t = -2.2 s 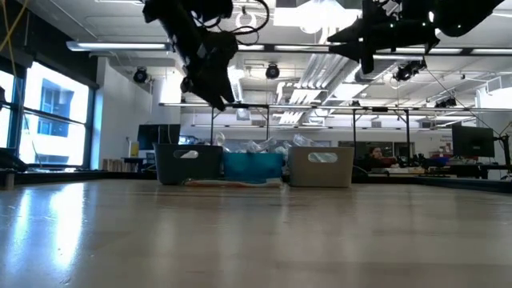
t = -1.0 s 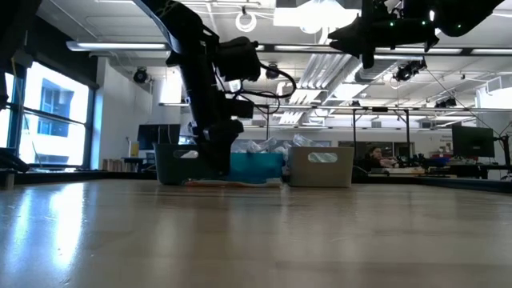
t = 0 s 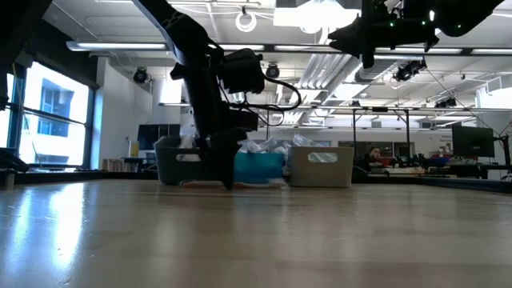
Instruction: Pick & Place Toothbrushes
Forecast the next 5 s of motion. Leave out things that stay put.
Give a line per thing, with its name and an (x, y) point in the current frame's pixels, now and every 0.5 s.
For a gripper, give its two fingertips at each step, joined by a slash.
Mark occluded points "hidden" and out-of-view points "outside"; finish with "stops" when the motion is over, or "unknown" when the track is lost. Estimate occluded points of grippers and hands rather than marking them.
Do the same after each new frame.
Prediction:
robot's left gripper: (221, 185)/(227, 189) (222, 189)/(229, 189) (221, 180)/(229, 184) (239, 150)/(247, 151) (245, 151)/(245, 151) (235, 157)/(235, 157) (219, 154)/(219, 154) (222, 151)/(222, 151) (243, 141)/(243, 141) (245, 148)/(245, 148) (241, 150)/(241, 150)

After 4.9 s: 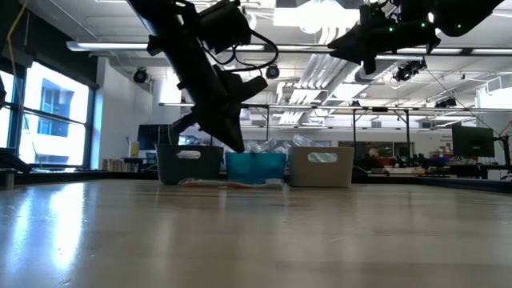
robot's left gripper: (241, 150)/(241, 150) (240, 149)/(240, 149) (237, 151)/(237, 151) (235, 159)/(235, 159) (231, 164)/(231, 164) (229, 164)/(229, 164) (228, 179)/(228, 179) (230, 183)/(230, 183) (231, 186)/(231, 186) stops

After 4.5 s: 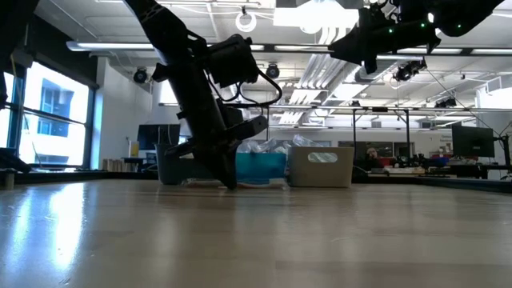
robot's left gripper: (232, 187)/(232, 187) (232, 187)/(232, 187) (232, 186)/(232, 186) (232, 186)/(232, 186) (235, 180)/(235, 180) (245, 157)/(245, 157) (255, 147)/(255, 147) (245, 148)/(245, 148) (241, 150)/(243, 149) (217, 166)/(220, 167) (210, 171)/(213, 172)

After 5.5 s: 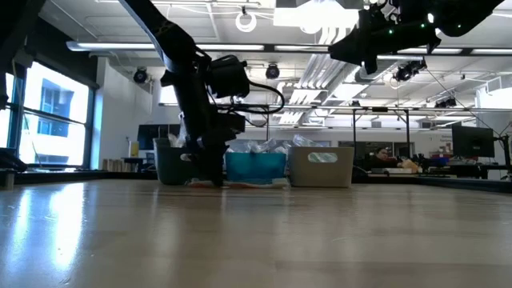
robot's left gripper: (213, 187)/(217, 188) (217, 189)/(220, 187) (215, 182)/(217, 182) (216, 182)/(218, 182) (216, 181)/(218, 181) (217, 181)/(220, 181) (228, 160)/(231, 159) (237, 152)/(243, 150) (239, 150)/(244, 149) (247, 152)/(252, 151) (245, 161)/(250, 159)

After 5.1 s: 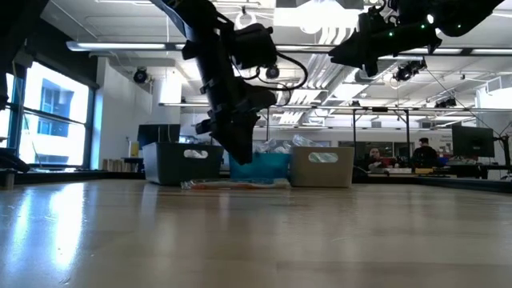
robot's left gripper: (241, 163)/(247, 162) (234, 170)/(239, 170) (227, 185)/(232, 186) (228, 185)/(231, 185) (231, 172)/(231, 172) (247, 153)/(247, 153) (258, 107)/(258, 107) (263, 84)/(263, 84) (250, 51)/(250, 51) (241, 17)/(241, 17) (230, 23)/(230, 23)

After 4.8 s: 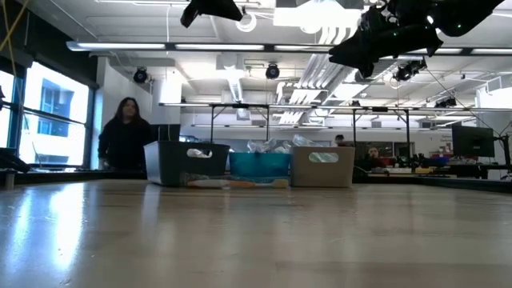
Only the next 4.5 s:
orange toothbrush in clear wrapper: (236, 182) (236, 182) (236, 182) (236, 182) (236, 182) (236, 182) (240, 184) (244, 185) stops
robot's left gripper: (240, 19)/(240, 19) (199, 23)/(199, 23) (143, 10)/(143, 10) (131, 13)/(131, 13) (130, 19)/(130, 19) stops
robot's right gripper: (329, 53)/(329, 59) (317, 43)/(318, 48) (295, 33)/(297, 37) (254, 82)/(256, 84) (234, 144)/(234, 144) (235, 171)/(235, 171) (246, 178)/(246, 178) (245, 149)/(246, 149) (264, 175)/(261, 172) (270, 191)/(268, 188)

